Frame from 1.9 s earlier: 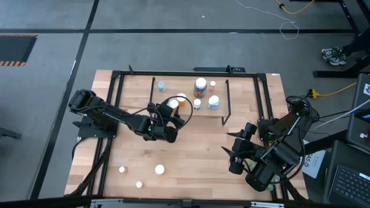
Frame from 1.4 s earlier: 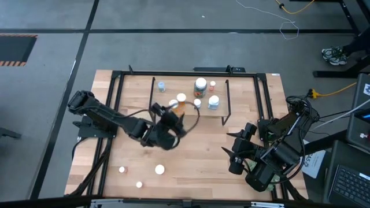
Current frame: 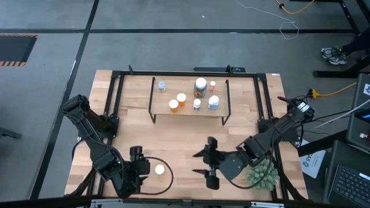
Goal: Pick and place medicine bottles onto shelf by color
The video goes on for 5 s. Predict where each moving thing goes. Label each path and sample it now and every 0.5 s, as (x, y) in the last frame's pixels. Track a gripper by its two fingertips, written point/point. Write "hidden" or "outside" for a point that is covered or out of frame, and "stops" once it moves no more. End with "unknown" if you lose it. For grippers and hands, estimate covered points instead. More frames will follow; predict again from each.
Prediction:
robot's left gripper: (149, 164)/(148, 176) (133, 162)/(132, 174) (124, 159)/(123, 170) (126, 158)/(125, 170) stops
robot's right gripper: (193, 170)/(194, 157) (178, 173)/(178, 160) (160, 184)/(160, 171) (158, 179)/(157, 167) (156, 178)/(157, 165) (157, 177)/(157, 163) (159, 176)/(159, 162) (159, 174)/(159, 161) (159, 172)/(159, 163) (158, 154)/(160, 145) (174, 131)/(179, 122)

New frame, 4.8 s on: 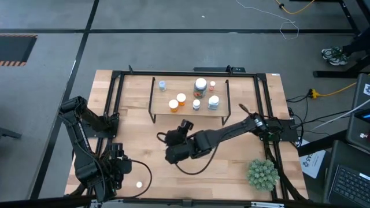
orange pill bottle with white cap: hidden (191, 110) (201, 86) hidden (179, 83) (177, 85) (177, 87) stops
robot's right gripper: (168, 140)/(172, 132) (187, 114)/(194, 106) (200, 92)/(208, 85) (185, 90)/(192, 83) (177, 83)/(183, 77) (174, 85)/(179, 79) (175, 86)/(180, 81) (174, 89)/(179, 83) (170, 89)/(177, 82) (166, 81)/(174, 73) (173, 94)/(176, 85)

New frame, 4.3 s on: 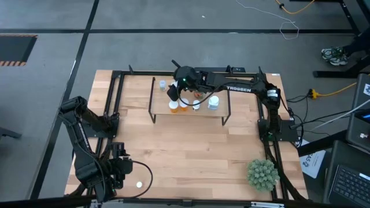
robot's left gripper: (130, 156)/(130, 167) (131, 155)/(131, 166) (132, 154)/(133, 165) (134, 152)/(135, 164) (135, 152)/(136, 163) (135, 151)/(137, 163) (139, 144)/(142, 155) (145, 134)/(149, 145) (148, 128)/(152, 138) (149, 128)/(153, 138) (155, 136)/(159, 147)
robot's right gripper: (169, 86)/(176, 79) (164, 86)/(168, 77) (195, 109)/(198, 98) (219, 121)/(221, 106) (222, 122)/(226, 108) (229, 139)/(227, 126) (233, 137)/(231, 125) stops

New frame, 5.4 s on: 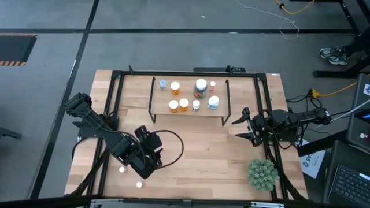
robot's left gripper: (159, 138)/(163, 148) (150, 154)/(149, 166) (129, 184)/(124, 197) (136, 189)/(131, 200) (140, 183)/(135, 194) (142, 179)/(137, 189) (143, 180)/(139, 190) (143, 182)/(140, 188) (145, 184)/(143, 189) (172, 161)/(171, 166) (173, 107)/(173, 112)

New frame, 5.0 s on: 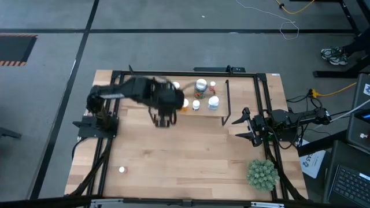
small pink bottle with white cap: hidden hidden hidden (159, 87) (161, 93) (161, 95) (161, 95) hidden (161, 95) stops
robot's left gripper: (173, 107)/(173, 112) (168, 86)/(168, 91) (161, 87)/(161, 92) (160, 85)/(160, 90) (162, 92)/(162, 96) (162, 92)/(162, 97) (162, 89)/(162, 96) (168, 87)/(168, 94) (149, 118)/(149, 124) (130, 141)/(128, 148) (123, 146)/(121, 153)

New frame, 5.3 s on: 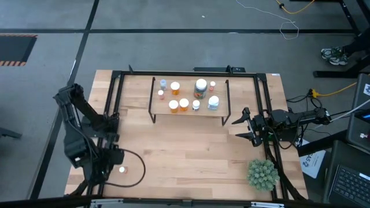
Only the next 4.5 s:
small pink bottle with white cap: (123, 170) (123, 170) hidden hidden hidden hidden hidden hidden hidden (160, 105)
robot's left gripper: (121, 154)/(119, 162) (122, 161)/(120, 168) (124, 161)/(122, 171) (124, 165)/(121, 174) (124, 164)/(121, 174) (125, 167)/(123, 176) (125, 169)/(124, 174) (139, 166)/(137, 171) (162, 128)/(160, 132) (164, 104)/(163, 108)

